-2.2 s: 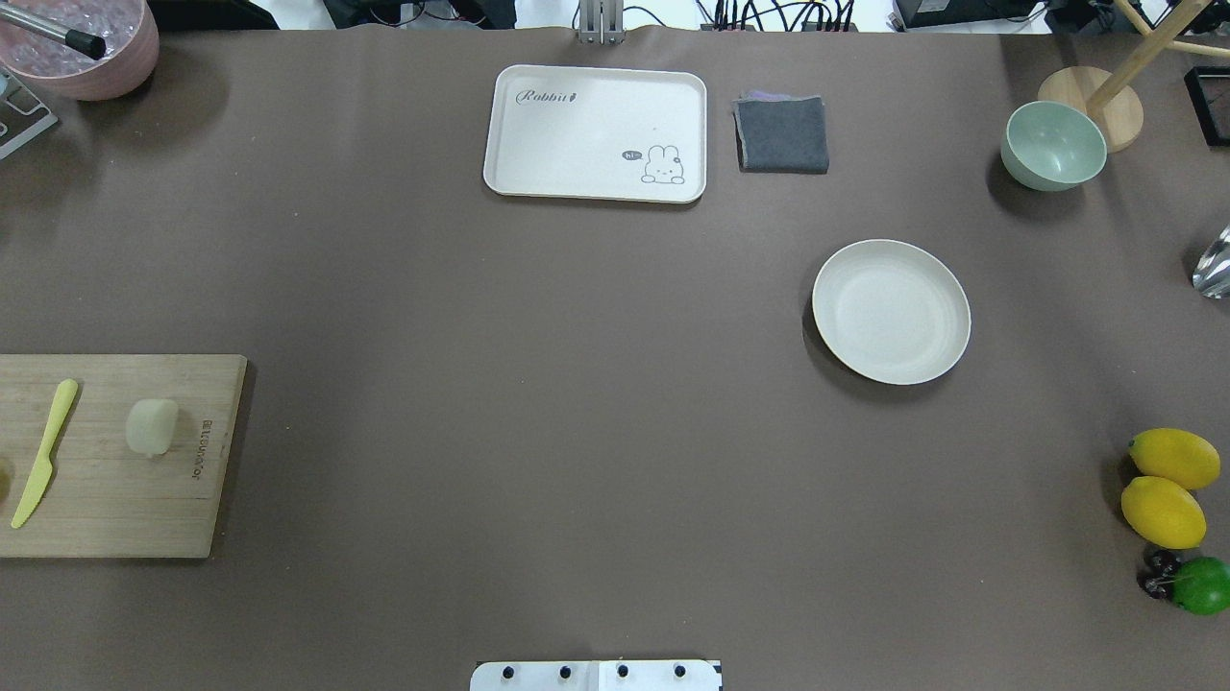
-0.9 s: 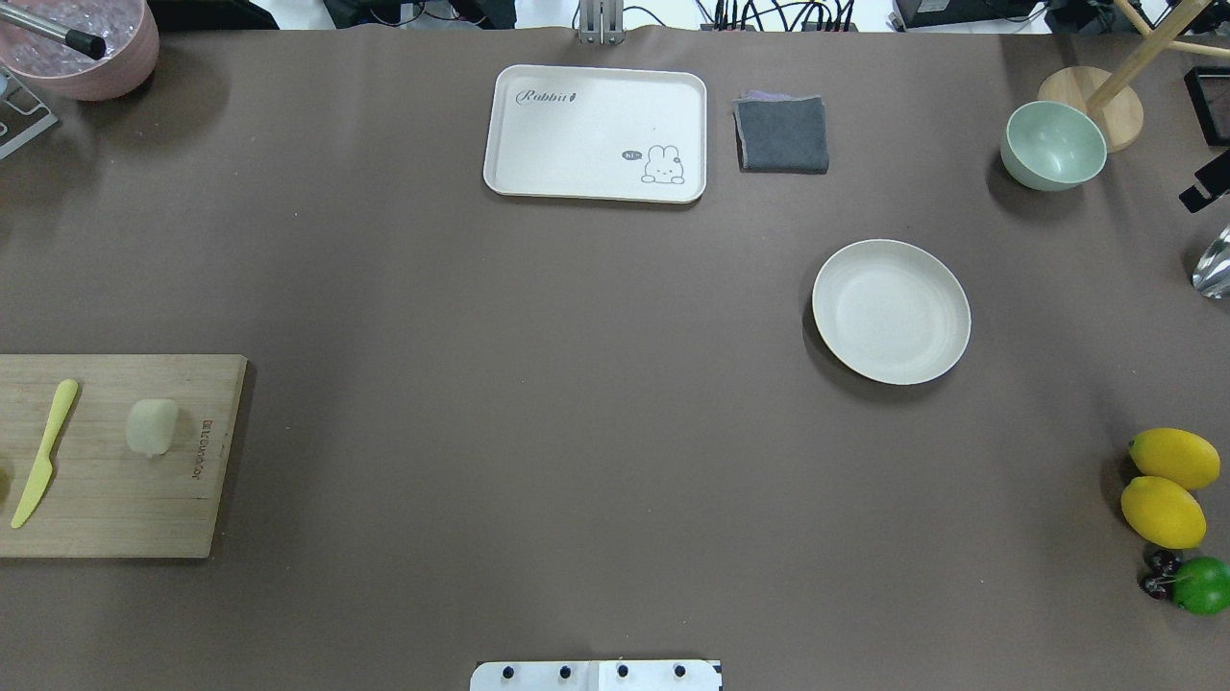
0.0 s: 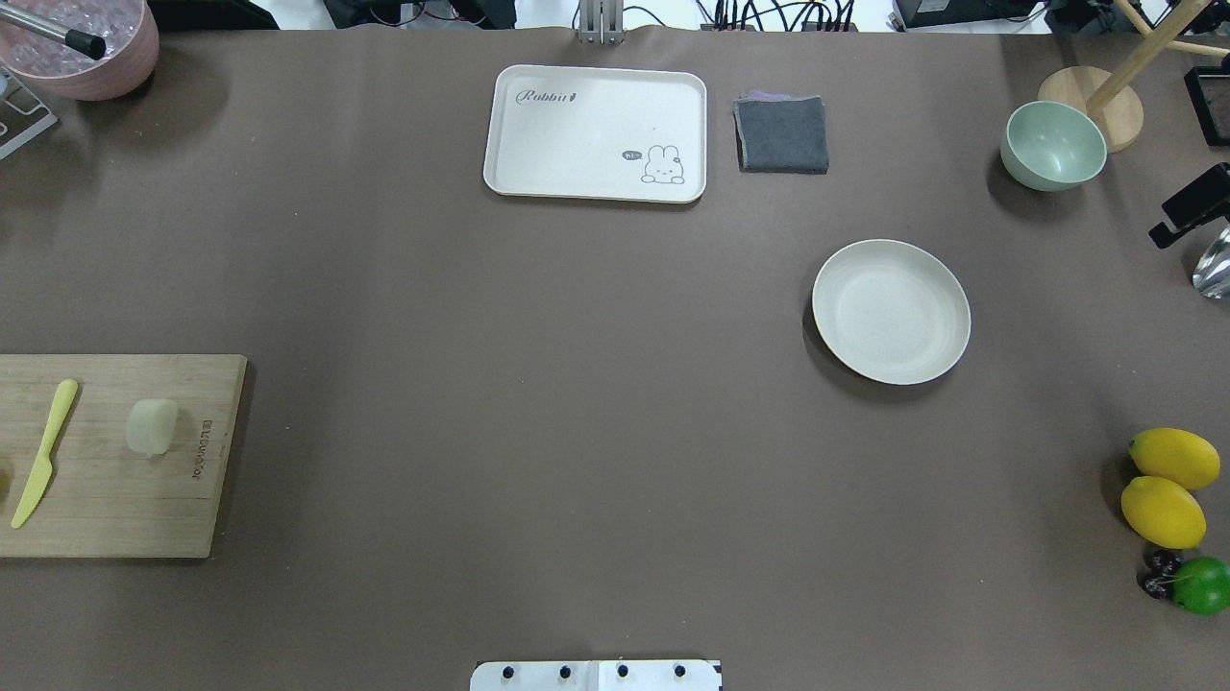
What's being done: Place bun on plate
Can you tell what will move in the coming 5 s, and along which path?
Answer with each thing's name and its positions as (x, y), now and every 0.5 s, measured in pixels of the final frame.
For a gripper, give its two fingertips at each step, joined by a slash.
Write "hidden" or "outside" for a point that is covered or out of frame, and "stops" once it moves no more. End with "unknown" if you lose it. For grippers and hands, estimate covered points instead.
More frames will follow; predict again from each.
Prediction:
round white plate: (892, 311) (892, 311) (892, 311) (892, 311) (875, 311) (784, 324) (663, 344) (604, 371) (582, 395) stops
pale steamed bun: (152, 426) (152, 426) (152, 426) (152, 426) (152, 426) (152, 426) (152, 426) (152, 426) (152, 426) (158, 428) (213, 413)
robot's left gripper: outside outside outside outside outside outside outside (15, 340)/(91, 331) (98, 389)/(170, 380) (128, 421)/(195, 415) (163, 424)/(177, 423)
robot's right gripper: (1161, 241)/outside (1168, 271)/outside (1042, 290)/(1102, 283) (939, 330)/(990, 328) (932, 312)/(948, 312) (913, 285)/(916, 285) (748, 317)/(751, 318) (670, 387)/(673, 387) (663, 395)/(666, 395) (651, 383)/(679, 387) (637, 358)/(703, 370)

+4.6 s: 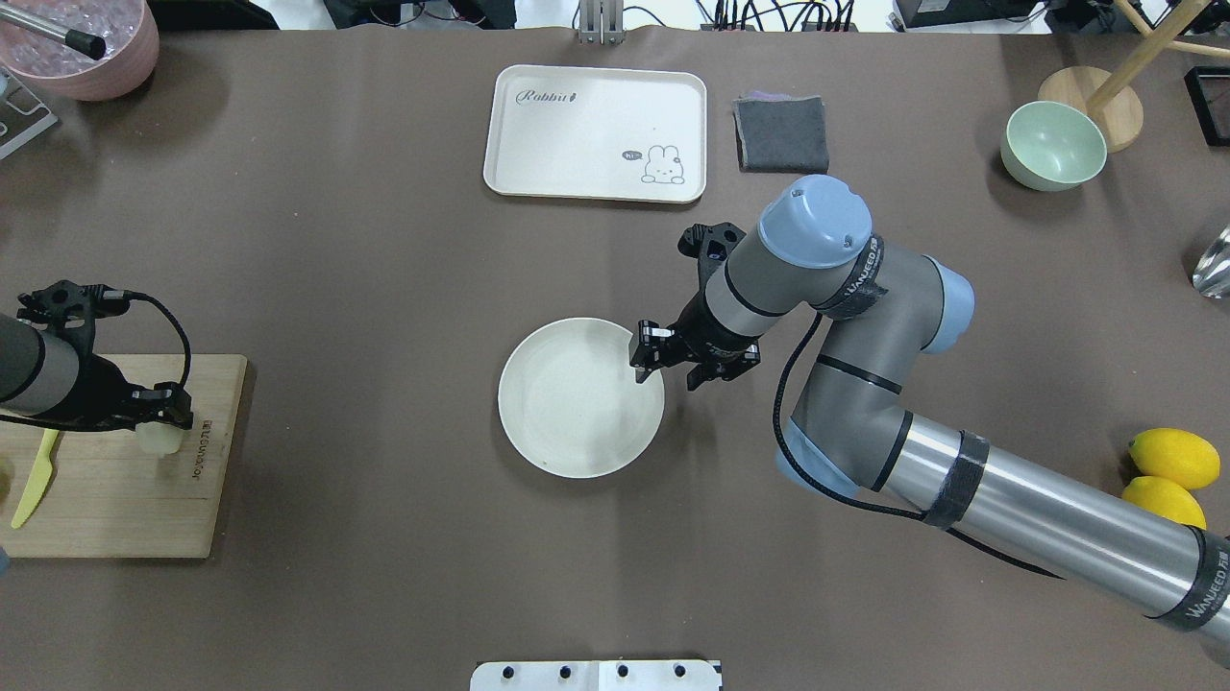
pale steamed bun: (160, 428) (230, 408) (349, 392) hidden hidden hidden (582, 426) stops
robot's left gripper: (136, 424)/(193, 419) (174, 417)/(189, 416) (348, 386)/(363, 383) (526, 399)/(545, 396) (570, 423)/(596, 419) (566, 423)/(600, 417) (525, 383)/(598, 370) (324, 258)/(407, 262) outside/(50, 191) outside outside
robot's right gripper: (644, 378)/(688, 384) (647, 341)/(713, 354) (784, 255)/(847, 271) (874, 243)/(935, 257) (898, 250)/(958, 263) (901, 252)/(961, 266) (916, 240)/(977, 255) (1022, 185)/(1085, 195) (1214, 180)/outside outside outside

